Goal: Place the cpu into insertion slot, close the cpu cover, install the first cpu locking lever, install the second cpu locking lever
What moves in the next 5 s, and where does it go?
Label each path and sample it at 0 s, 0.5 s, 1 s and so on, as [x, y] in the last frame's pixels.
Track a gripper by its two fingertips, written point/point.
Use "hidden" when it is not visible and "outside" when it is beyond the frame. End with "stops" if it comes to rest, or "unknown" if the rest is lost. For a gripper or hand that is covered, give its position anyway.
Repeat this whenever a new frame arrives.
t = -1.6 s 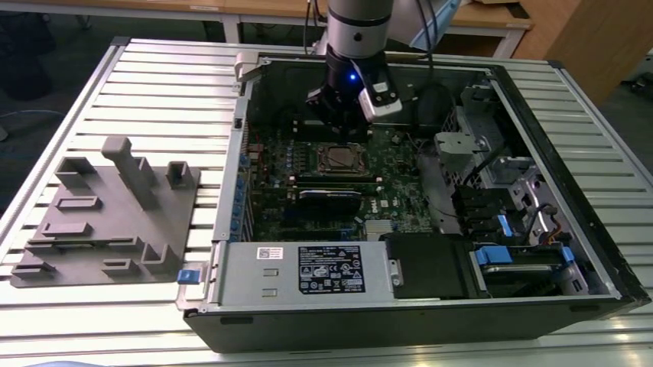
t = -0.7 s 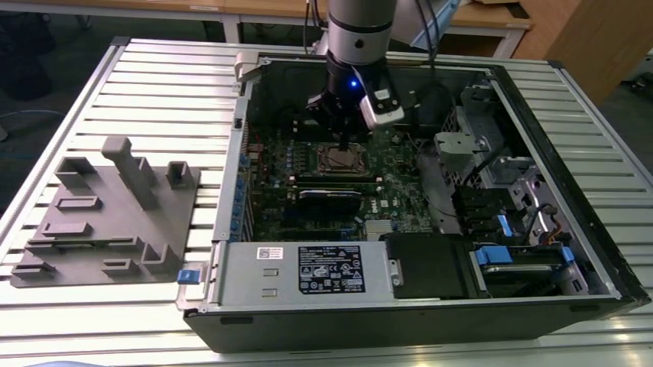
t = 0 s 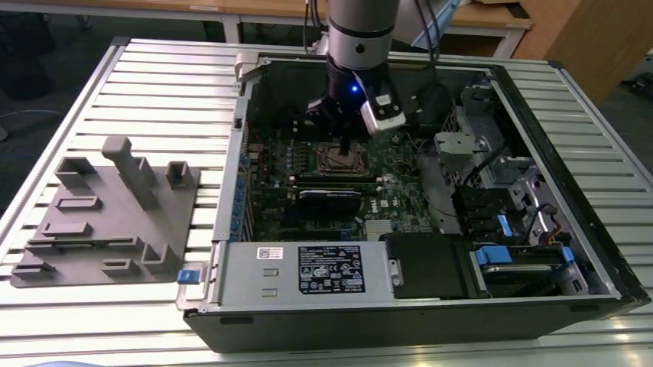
gripper: [345, 152]/[345, 152] [345, 155]/[345, 155] [346, 157]/[345, 157] [343, 159]/[343, 159] [340, 161]/[340, 161] [340, 161]/[339, 161] [340, 161]/[339, 161] [340, 163]/[339, 163] stops

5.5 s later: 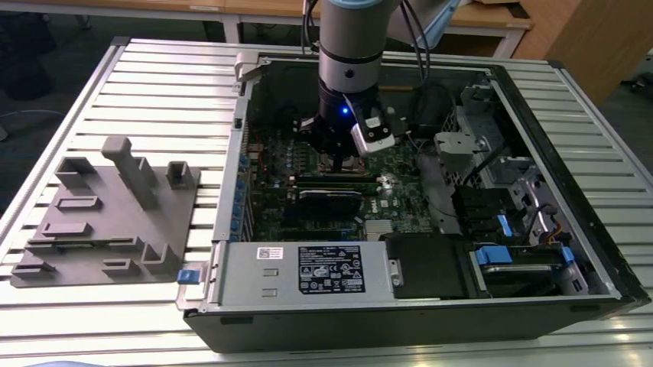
gripper: [338, 167]/[338, 167] [338, 167]/[338, 167] [338, 168]/[338, 168] [338, 169]/[337, 169] [337, 170]/[336, 170] [336, 170]/[336, 170] [330, 170]/[330, 170] [329, 170]/[328, 170] [328, 172]/[328, 172] [326, 172]/[325, 172] [323, 173]/[323, 173]

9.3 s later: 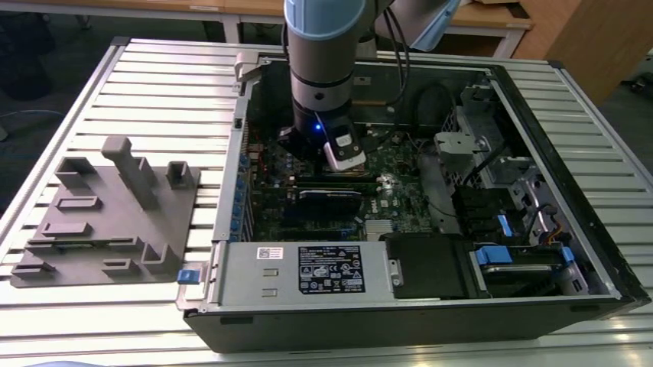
gripper: [319, 170]/[319, 170] [319, 171]/[319, 171] [319, 172]/[318, 172] [319, 172]/[318, 172] [319, 169]/[319, 169] [319, 168]/[319, 168] [319, 167]/[319, 167] [319, 167]/[319, 167] [320, 161]/[319, 161] [320, 155]/[320, 155] [321, 149]/[321, 149]

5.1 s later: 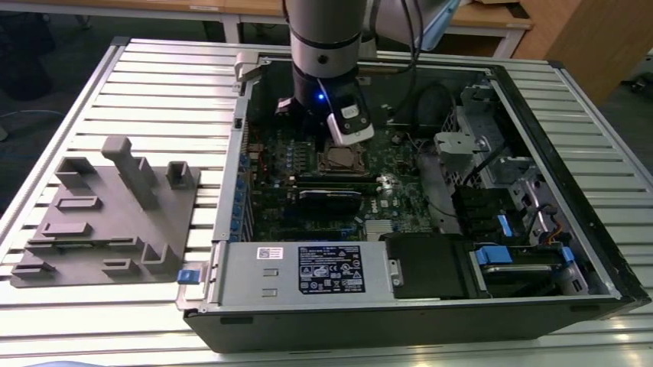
gripper: [321, 147]/[321, 147] [324, 145]/[323, 145] [328, 146]/[328, 146] [330, 148]/[330, 148] [331, 152]/[331, 152] [332, 157]/[331, 157] [331, 161]/[330, 161] [329, 164]/[328, 164] [326, 166]/[325, 166] [325, 169]/[324, 169] [324, 171]/[323, 171]

